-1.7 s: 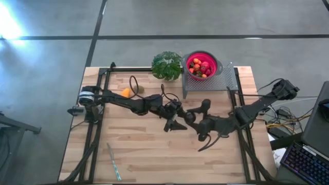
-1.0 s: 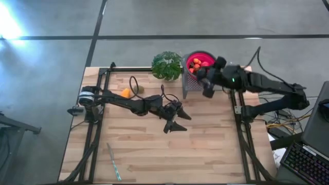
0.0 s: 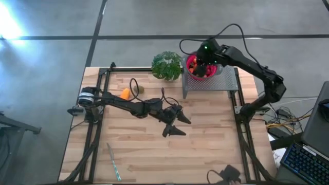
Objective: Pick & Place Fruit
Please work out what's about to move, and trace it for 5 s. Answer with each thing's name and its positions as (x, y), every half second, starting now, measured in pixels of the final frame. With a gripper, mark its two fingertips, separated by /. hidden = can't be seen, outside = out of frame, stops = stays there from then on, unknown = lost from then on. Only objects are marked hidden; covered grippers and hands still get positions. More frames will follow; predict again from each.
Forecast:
robot's left gripper: (191, 123)/(186, 134) (191, 123)/(186, 134) (191, 123)/(186, 134) (190, 124)/(186, 135) (188, 119)/(185, 132) (161, 98)/(165, 111) (135, 90)/(144, 99) (123, 89)/(134, 95) (117, 91)/(128, 96) (118, 93)/(128, 98) (121, 94)/(131, 99)
robot's right gripper: (197, 65)/(202, 57) (196, 66)/(201, 58) (199, 65)/(205, 56) (198, 65)/(205, 55) (204, 78)/(209, 68) (204, 96)/(207, 88) (200, 99)/(202, 93) (199, 101)/(202, 94) (198, 104)/(201, 95) stops

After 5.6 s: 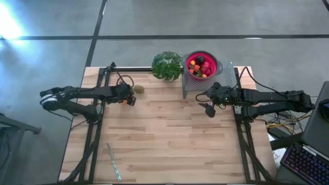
orange mango: (124, 96) (124, 96) (124, 96) (130, 98) (137, 102) (151, 110) (163, 114) (174, 118) (178, 120) stops
robot's left gripper: (121, 94)/(130, 97) (122, 94)/(129, 97) (122, 95)/(128, 97) (126, 96)/(132, 99) (134, 101)/(140, 105) (151, 108)/(154, 113) (164, 117)/(166, 121) (178, 119)/(179, 122) (180, 119)/(181, 122) stops
robot's right gripper: (198, 104)/(201, 95) (199, 103)/(201, 95) (199, 102)/(201, 96) (199, 102)/(201, 96) (196, 105)/(197, 96) (196, 120)/(193, 111) (190, 126)/(189, 115) (186, 126)/(185, 115) (183, 124)/(181, 114) (181, 120)/(179, 112) (181, 118)/(179, 112)

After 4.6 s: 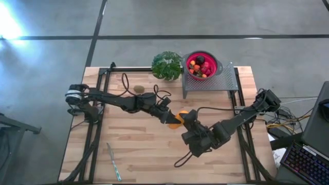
orange mango: (178, 120) (178, 120) (181, 113) (184, 107) (191, 91) (202, 66) (207, 55) (208, 57) (209, 59) (210, 61) (210, 62)
robot's left gripper: (180, 121)/(181, 123) (180, 121)/(181, 123) (181, 119)/(182, 122) (180, 123)/(179, 129) (180, 120)/(180, 126) (181, 114)/(183, 120) (180, 112)/(183, 119) (179, 113)/(182, 121) (178, 113)/(180, 122) (178, 113)/(180, 122) (170, 106)/(174, 117)
robot's right gripper: (181, 119)/(179, 112) (181, 118)/(179, 112) (181, 118)/(179, 112) (183, 116)/(182, 110) (193, 96)/(195, 88) (202, 69)/(206, 61) (208, 61)/(214, 55) (208, 62)/(215, 57) (208, 65)/(215, 60) (207, 67)/(215, 60) (212, 65)/(220, 58)

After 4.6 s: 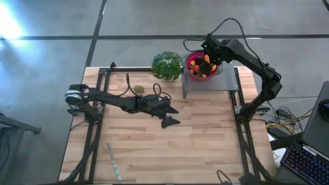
brown kiwi: (139, 89) (139, 89) (139, 89) (139, 89) (139, 89) (139, 89) (140, 90) (142, 91) (147, 97) (156, 112) (170, 116)
robot's left gripper: (178, 113)/(180, 122) (165, 101)/(170, 112) (145, 86)/(151, 96) (139, 83)/(141, 95) (137, 84)/(140, 95) (137, 86)/(139, 96) (137, 87)/(138, 94) (137, 88)/(139, 94) (144, 96)/(146, 101) (155, 113)/(154, 117) (172, 115)/(170, 122)
robot's right gripper: (208, 66)/(216, 59) (213, 66)/(221, 59) (220, 67)/(226, 61) (218, 67)/(225, 61) (217, 68)/(225, 60) (218, 67)/(225, 61) (218, 67)/(224, 61) (219, 67)/(224, 61) (214, 73)/(218, 66) (204, 94)/(205, 87) (201, 113)/(201, 106)

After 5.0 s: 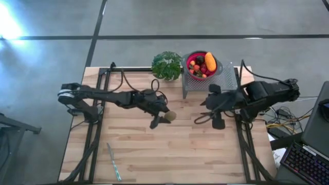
brown kiwi: (170, 116) (180, 122) (190, 127) (196, 127) (196, 127) (196, 127) (197, 121) (199, 106) (202, 91) (199, 81) (196, 71)
robot's left gripper: (172, 115)/(170, 122) (179, 118)/(179, 124) (191, 129)/(189, 134) (198, 129)/(196, 134) (198, 128)/(196, 134) (199, 128)/(196, 134) (198, 126)/(193, 134) (195, 120)/(192, 129) (185, 113)/(184, 125) (178, 114)/(177, 127) (178, 114)/(176, 127)
robot's right gripper: (201, 113)/(201, 106) (196, 120)/(194, 110) (198, 131)/(194, 119) (198, 134)/(195, 121) (197, 133)/(193, 123) (197, 133)/(193, 123) (196, 133)/(193, 123) (201, 124)/(199, 114) (199, 97)/(199, 89) (198, 74)/(201, 66) (194, 67)/(198, 61)

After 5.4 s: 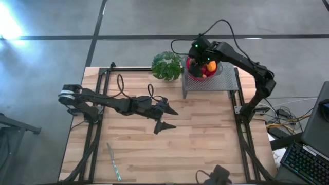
robot's left gripper: (178, 114)/(176, 127) (178, 114)/(176, 127) (177, 115)/(176, 127) (169, 123)/(166, 135) (149, 147)/(143, 160) (136, 162)/(130, 176) (126, 167)/(119, 181) (122, 166)/(114, 179) (124, 165)/(117, 175) (124, 167)/(119, 172) (124, 168)/(123, 169)
robot's right gripper: (192, 66)/(196, 59) (191, 68)/(195, 60) (194, 68)/(198, 57) (202, 81)/(206, 69) (207, 96)/(209, 82) (207, 96)/(210, 83) (203, 94)/(206, 80) stops

